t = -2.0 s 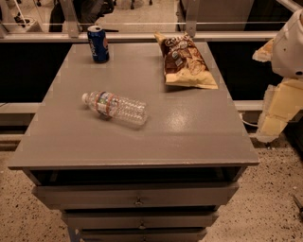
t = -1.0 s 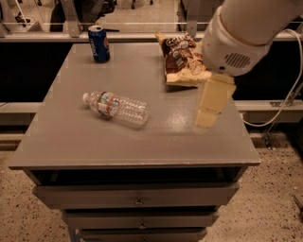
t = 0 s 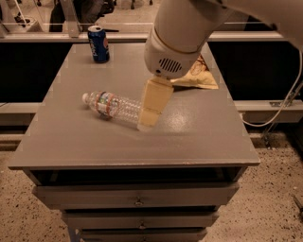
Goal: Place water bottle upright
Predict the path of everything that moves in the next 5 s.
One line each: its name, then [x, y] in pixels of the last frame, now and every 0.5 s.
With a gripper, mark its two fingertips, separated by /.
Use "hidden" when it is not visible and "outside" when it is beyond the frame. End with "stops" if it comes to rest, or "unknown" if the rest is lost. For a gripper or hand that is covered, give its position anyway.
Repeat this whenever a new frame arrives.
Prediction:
clear plastic water bottle: [117, 108] [117, 108] [117, 108] [117, 108] [117, 108] [118, 107] [120, 104] [119, 92] [114, 89] [112, 91] [131, 76]
robot gripper with yellow fingers: [144, 129]/[149, 48] [114, 126]/[123, 53] [92, 126]/[104, 61] [89, 129]/[102, 70] [86, 130]/[101, 78] [90, 124]/[102, 85] [98, 112]/[104, 92] [95, 98]/[102, 79] [88, 93]/[97, 72] [86, 89]/[95, 70] [107, 70]/[116, 53]

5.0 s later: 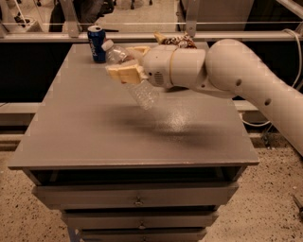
clear plastic water bottle: [131, 76] [148, 57] [153, 55] [169, 52] [177, 56] [185, 63] [192, 70] [198, 75] [202, 78] [207, 78] [211, 82]
robot gripper with yellow fingers: [107, 70]/[116, 53] [124, 51]/[136, 33] [130, 48]/[143, 31] [146, 42]/[161, 28] [158, 45]/[174, 32] [168, 50]/[186, 38] [178, 57]/[198, 46] [186, 61]/[205, 50] [191, 64]/[210, 52] [197, 67]/[216, 53] [203, 72]/[220, 58]

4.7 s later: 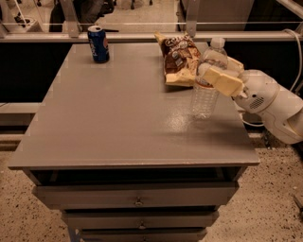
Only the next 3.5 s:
clear plastic water bottle: [209, 80] [212, 83] [213, 86] [213, 90] [213, 94] [214, 95] stops
robot gripper with yellow fingers: [200, 69]/[218, 55] [204, 73]/[221, 59] [206, 77]/[222, 63] [207, 81]/[222, 67] [208, 85]/[222, 70] [209, 90]/[223, 72] [219, 101]/[222, 65] [230, 109]/[221, 57]

